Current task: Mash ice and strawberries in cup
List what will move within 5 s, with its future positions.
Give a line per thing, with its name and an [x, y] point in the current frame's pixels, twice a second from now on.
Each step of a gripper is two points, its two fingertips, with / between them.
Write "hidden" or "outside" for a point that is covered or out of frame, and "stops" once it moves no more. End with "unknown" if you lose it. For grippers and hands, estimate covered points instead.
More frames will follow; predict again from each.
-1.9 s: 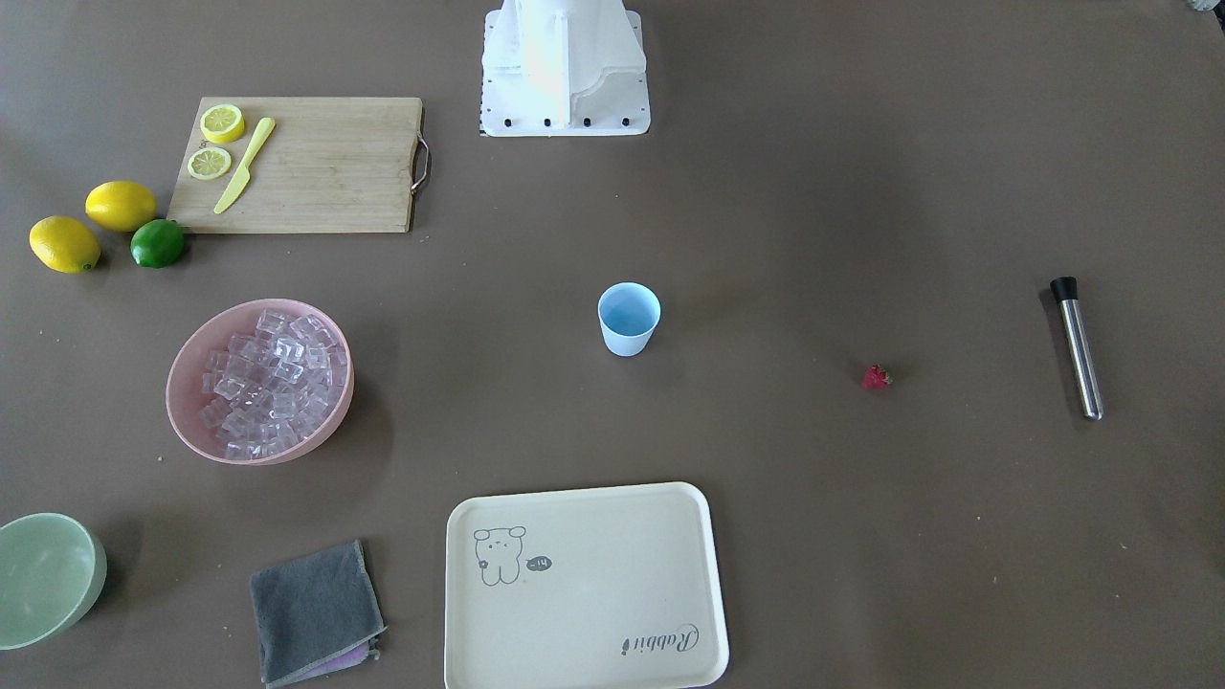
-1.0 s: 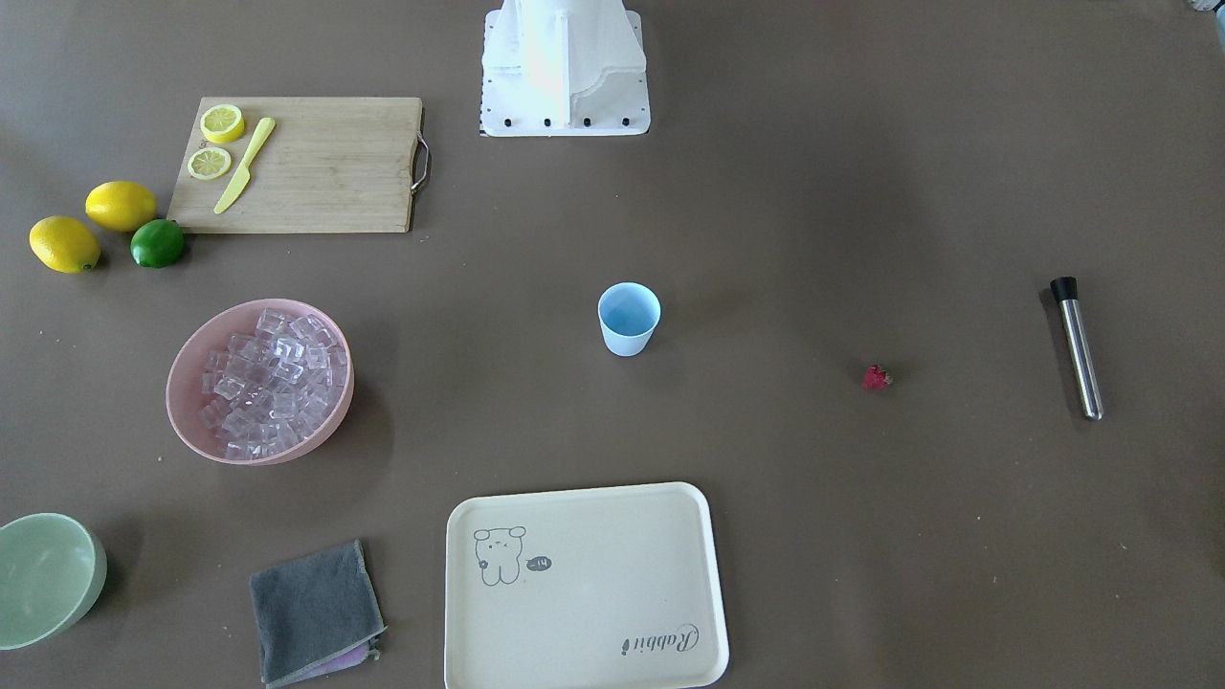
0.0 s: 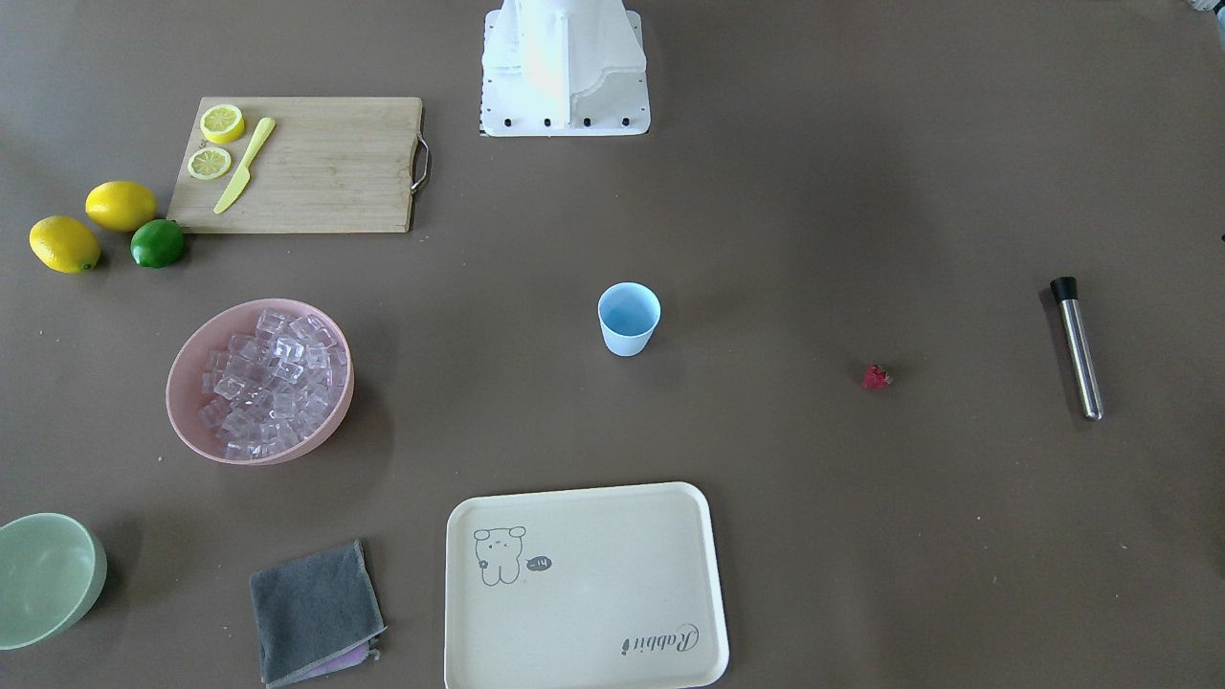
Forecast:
clear ice cube: [239, 425] [239, 425] [239, 425] [239, 425] [239, 425] [239, 425] [239, 425] [239, 425] [229, 438] [222, 443] [218, 442]
robot's right gripper: outside outside outside [163, 348]/[82, 359] [299, 347]/[225, 351] [312, 339]/[240, 340] [329, 340]/[258, 342] [327, 347]/[260, 348] [315, 358]/[277, 359] [312, 368]/[291, 370] [302, 363]/[280, 365]

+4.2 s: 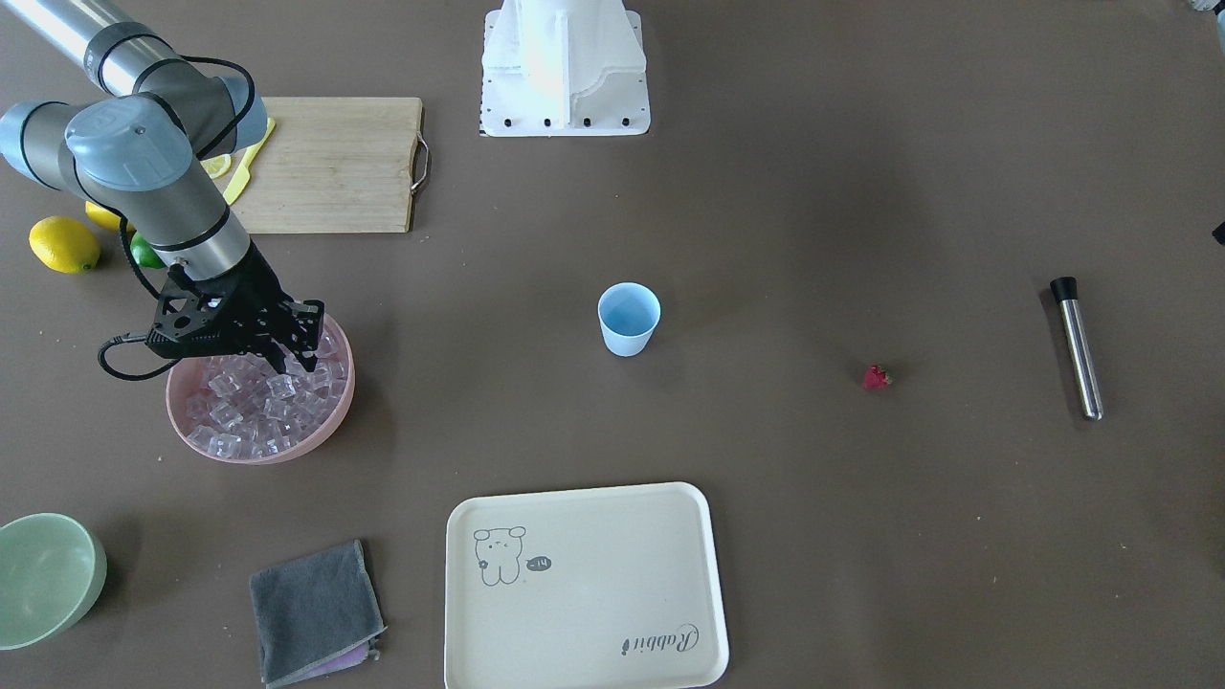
clear ice cube: [293, 362] [287, 363] [356, 342] [467, 307] [578, 273] [604, 278] [623, 286] [637, 293] hidden hidden hidden
robot's right gripper: [312, 366]/[287, 368] [309, 368]/[287, 370] [324, 347]/[301, 349] [479, 294]/[454, 296] [614, 275]/[591, 277] [647, 286]/[626, 289] [653, 289]/[631, 292] [648, 298]/[625, 300] [653, 302]/[602, 307] [544, 282]/[478, 295] [393, 282]/[328, 306]

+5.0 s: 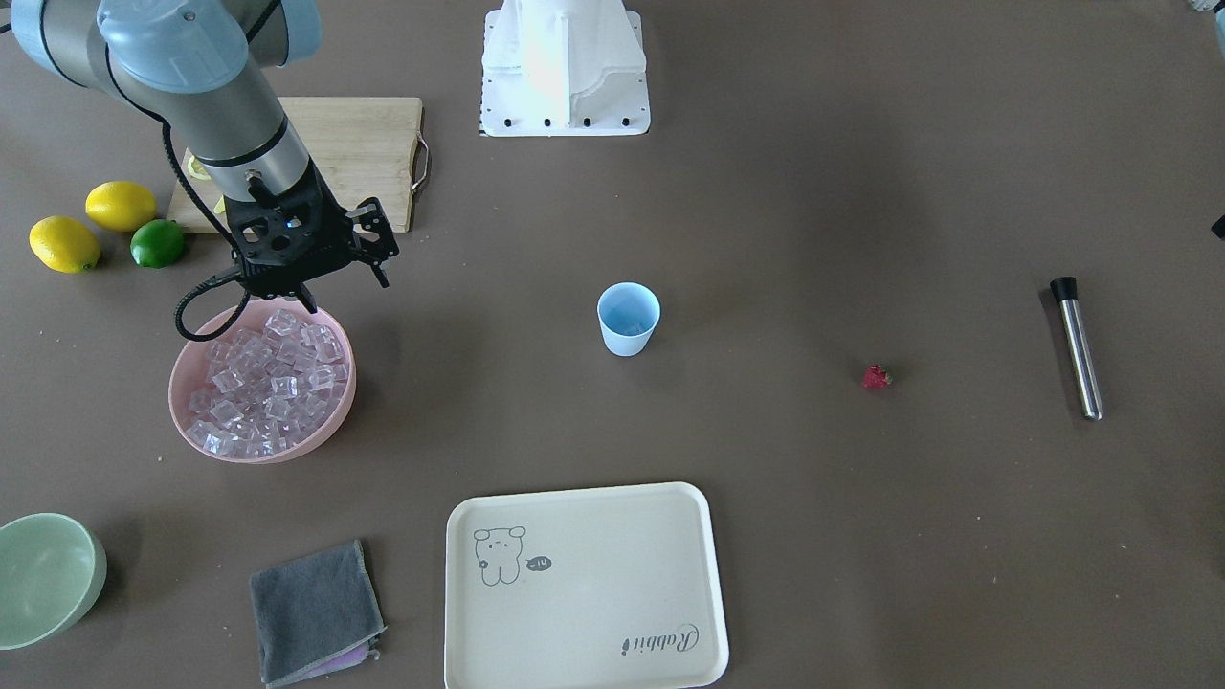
robot's left gripper: outside/[1222, 237] outside/[1223, 238] outside/[1223, 236] outside/[1218, 240] outside/[1211, 239] outside/[1201, 241] outside/[1194, 243] stops
robot's right gripper: [385, 283]/[320, 307] [323, 315]/[258, 341] [256, 373]/[188, 386] [234, 397]/[167, 395] [238, 421]/[174, 415] [243, 441]/[189, 436] [246, 450]/[192, 445] [248, 447]/[195, 442] [253, 444]/[207, 439] [257, 444]/[212, 439] [250, 444]/[218, 441]

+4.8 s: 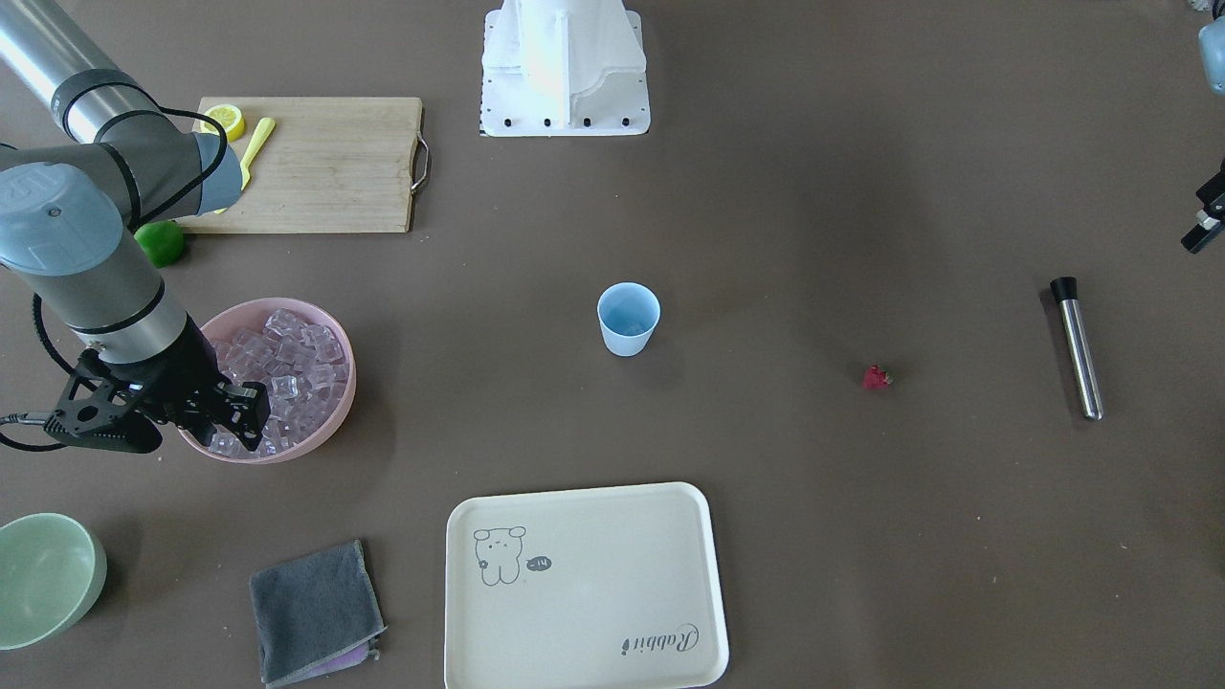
clear ice cube: [222, 440] [232, 429] [242, 418] [253, 407] [437, 346] [620, 284] [641, 283] [627, 295] [618, 302] hidden hidden
robot's right gripper: [255, 444]/[213, 439] [245, 443]/[225, 442] [244, 438]/[225, 436] [298, 398]/[277, 396] [533, 317]/[514, 314] [659, 272]/[641, 269] [654, 294]/[636, 291] [629, 310]/[610, 307] [634, 306]/[605, 303] [603, 308]/[526, 304] [422, 302]/[341, 312]

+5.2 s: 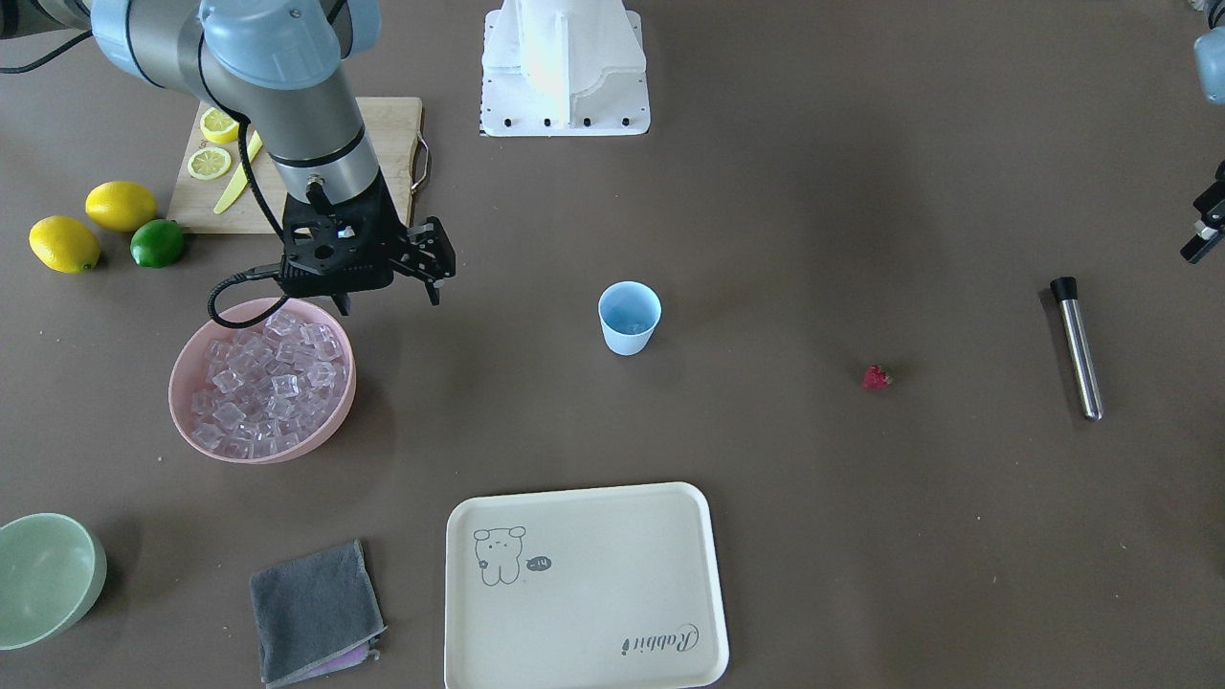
robot's left gripper: outside/[1182, 264] outside/[1164, 272] [1222, 304]/[1146, 278] [1221, 304]/[1145, 277] [1221, 305]/[1144, 277] [1221, 305]/[1144, 277] [1223, 307]/[1148, 280] stops
robot's right gripper: [388, 308]/[309, 322] [344, 320]/[267, 336] [336, 331]/[263, 345] [321, 335]/[258, 348] [300, 325]/[237, 336] [298, 324]/[235, 334] [296, 328]/[248, 335] [296, 328]/[253, 335] [297, 327]/[261, 332] [301, 327]/[268, 331] [297, 329]/[275, 332]

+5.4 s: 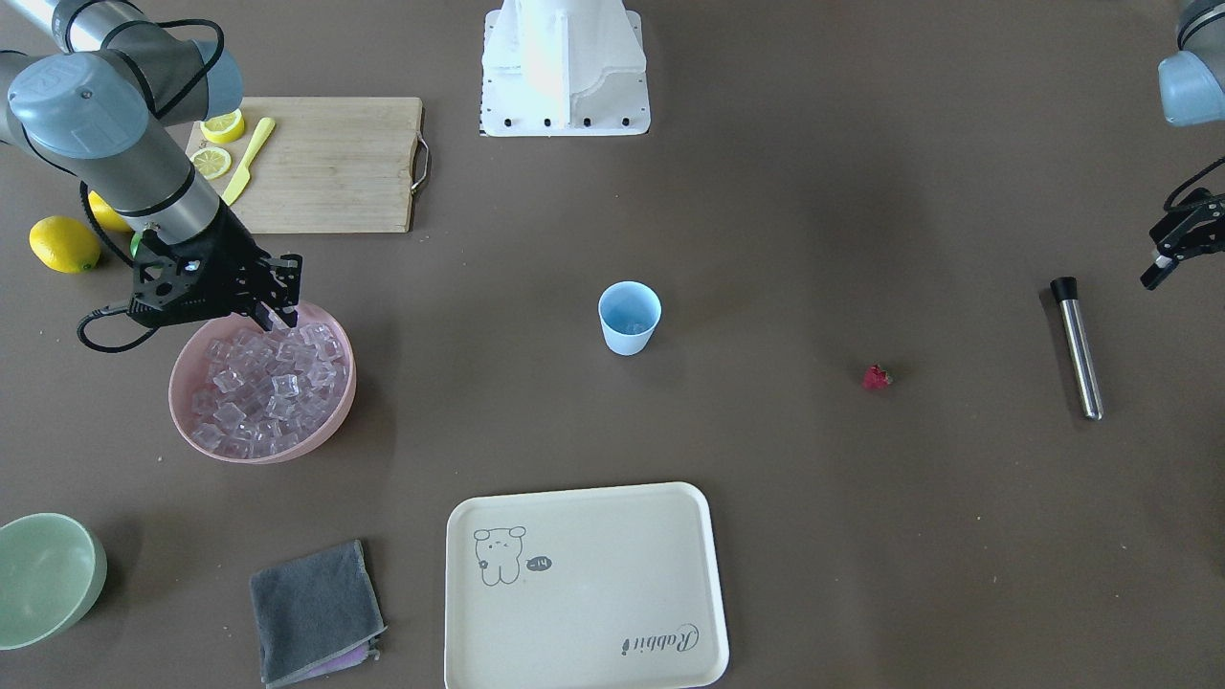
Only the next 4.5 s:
clear ice cube: [278, 318] [348, 294] [419, 270] [490, 247] [550, 260] [606, 273] [613, 292] [621, 303] stops
robot's left gripper: outside/[1150, 287] [1197, 320]/[1120, 292] [1060, 363]/[987, 336] [962, 394]/[892, 374] [932, 406]/[864, 388] [914, 408]/[848, 390] stops
robot's right gripper: [293, 322]/[273, 325] [251, 320]/[230, 323] [366, 291]/[343, 293] [517, 252]/[494, 252] [602, 255]/[580, 253] [616, 283]/[595, 281] [623, 304]/[602, 301] [634, 318]/[614, 315] stops

